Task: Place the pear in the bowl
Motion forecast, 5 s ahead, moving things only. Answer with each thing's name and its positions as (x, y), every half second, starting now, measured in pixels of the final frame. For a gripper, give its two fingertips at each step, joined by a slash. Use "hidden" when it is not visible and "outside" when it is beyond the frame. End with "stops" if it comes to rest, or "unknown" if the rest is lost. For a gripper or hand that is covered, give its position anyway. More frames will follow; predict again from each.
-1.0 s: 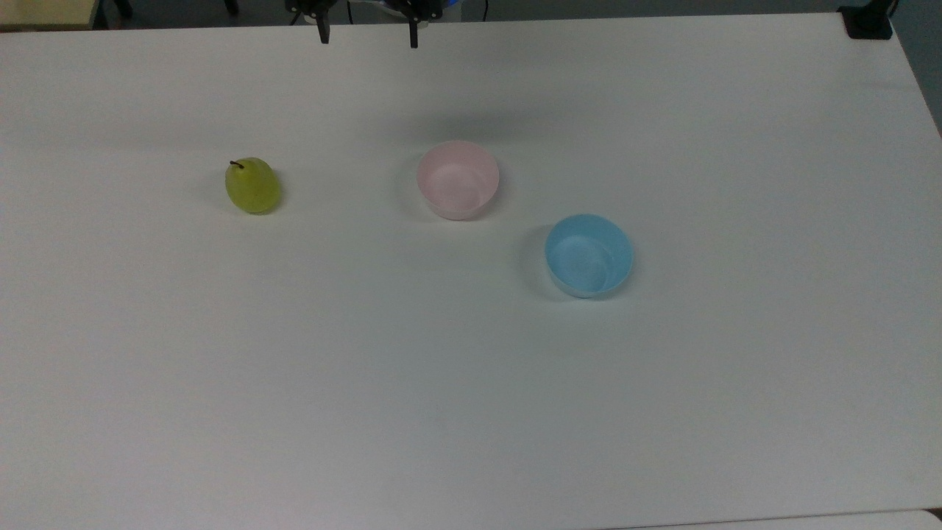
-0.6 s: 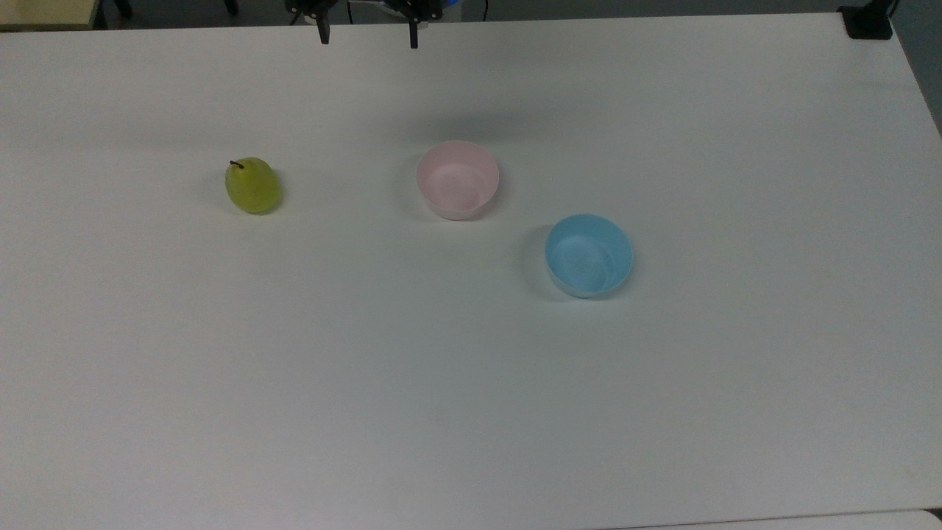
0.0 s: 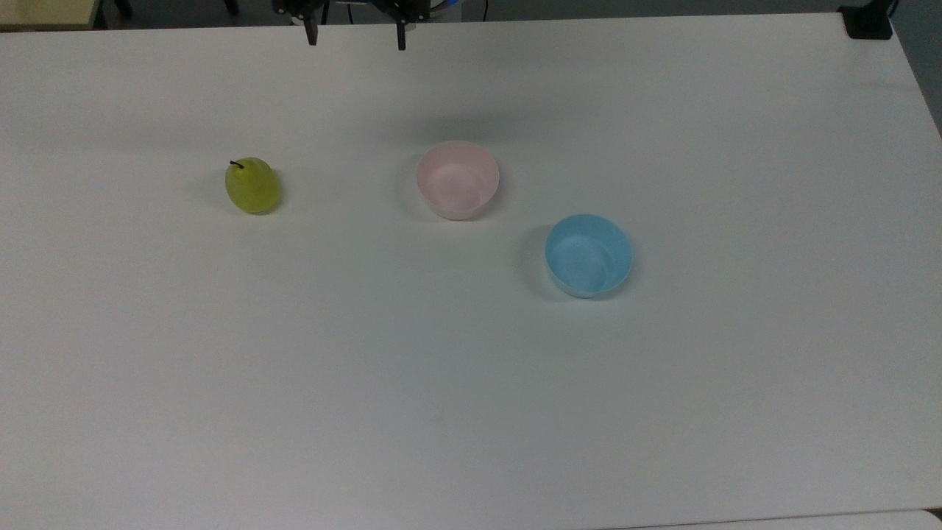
green pear: (253, 185) (253, 185) (253, 185) (253, 185) (253, 186) (250, 187) (247, 178) (288, 145) (403, 143) (456, 156) (464, 186)
black two-finger gripper: (312, 44)/(402, 50) (253, 52)/(343, 56) (192, 94)/(278, 92) (201, 147)/(277, 142) (206, 177)/(274, 171) (222, 184)/(269, 181) (220, 174)/(268, 171) (262, 144)/(311, 139) (378, 142)/(427, 137) (434, 154)/(479, 149) (441, 183)/(488, 177)

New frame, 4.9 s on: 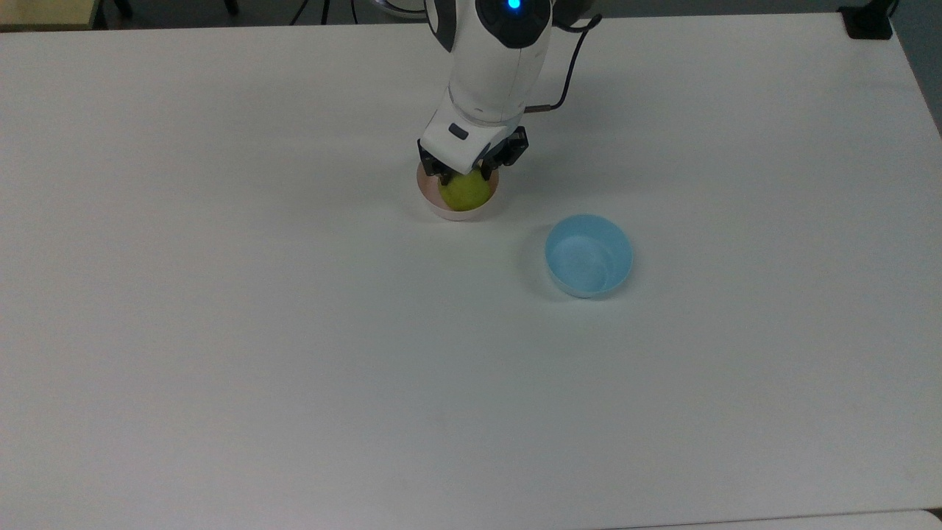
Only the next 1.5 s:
black two-finger gripper: (443, 184)/(487, 178) (432, 174)/(492, 167) (401, 126)/(476, 124) (349, 62)/(436, 66)

